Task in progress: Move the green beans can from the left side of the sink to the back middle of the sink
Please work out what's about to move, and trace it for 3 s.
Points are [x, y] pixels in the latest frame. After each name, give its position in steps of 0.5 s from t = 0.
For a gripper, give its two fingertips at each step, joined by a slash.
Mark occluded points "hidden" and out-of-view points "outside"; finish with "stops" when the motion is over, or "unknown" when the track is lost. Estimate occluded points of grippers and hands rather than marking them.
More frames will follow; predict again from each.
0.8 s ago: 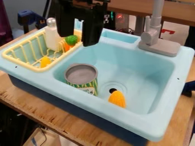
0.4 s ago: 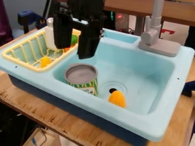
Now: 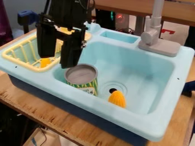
green beans can: [82, 83] [82, 83] [82, 83] [83, 82] [91, 78] [99, 74] [104, 71]
black robot gripper: [47, 56]/[69, 66] [54, 64]/[73, 74] [55, 73]/[74, 83] [60, 73]/[78, 83] [75, 62]/[93, 72] [90, 50]/[107, 61] [98, 44]/[116, 55]

